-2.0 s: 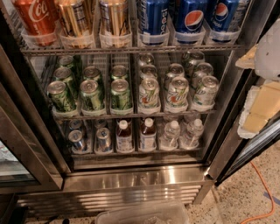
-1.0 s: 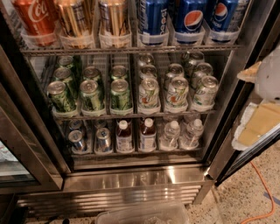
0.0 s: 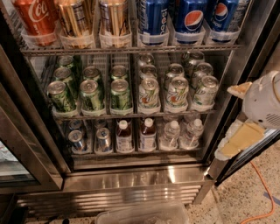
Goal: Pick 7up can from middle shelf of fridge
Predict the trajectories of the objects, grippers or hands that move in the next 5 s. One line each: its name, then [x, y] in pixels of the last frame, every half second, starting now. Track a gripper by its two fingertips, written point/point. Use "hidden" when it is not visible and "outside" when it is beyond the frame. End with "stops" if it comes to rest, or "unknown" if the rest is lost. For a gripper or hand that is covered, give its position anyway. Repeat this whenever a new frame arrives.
robot gripper with yellow fingers: [218, 157]/[228, 89] [197, 161]/[216, 101] [187, 159]/[213, 104] [182, 154]/[214, 104] [176, 149]/[216, 104] [169, 131]/[217, 98] [158, 120]/[214, 95] [155, 120]/[212, 96] [155, 123]/[214, 99] [155, 122]/[214, 100] [154, 121]/[214, 100]

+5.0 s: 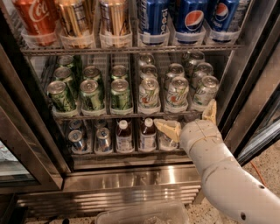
robot gripper with yellow fingers: [154, 121]/[214, 100] [157, 116]/[209, 101] [160, 113]/[208, 100] [163, 111]/[207, 100] [165, 108]/[204, 98] [164, 104]/[201, 95] [164, 100]/[194, 91] [164, 98]/[193, 90] [164, 97]/[193, 89] [164, 93]/[194, 86] [164, 90]/[194, 84]

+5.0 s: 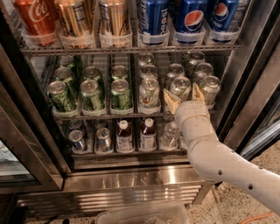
silver 7up can: [179, 92] [179, 92] [178, 92] [178, 92] [177, 90] [178, 86] [182, 85] [184, 93] [188, 107] [189, 121] [184, 130]
silver 7up can: [174, 79] [174, 79] [174, 79] [174, 79] [174, 79] [174, 79] [174, 81] [176, 90] [177, 93] stops
robot gripper with yellow fingers: [164, 90]/[194, 84] [165, 90]/[193, 85] [165, 90]/[191, 85] [165, 90]/[191, 85] [164, 88]/[190, 82] [164, 85]/[191, 77] [169, 85]/[197, 77] [170, 93]/[199, 85] [172, 106]/[202, 99] [173, 120]/[203, 112] [169, 129]/[198, 119]

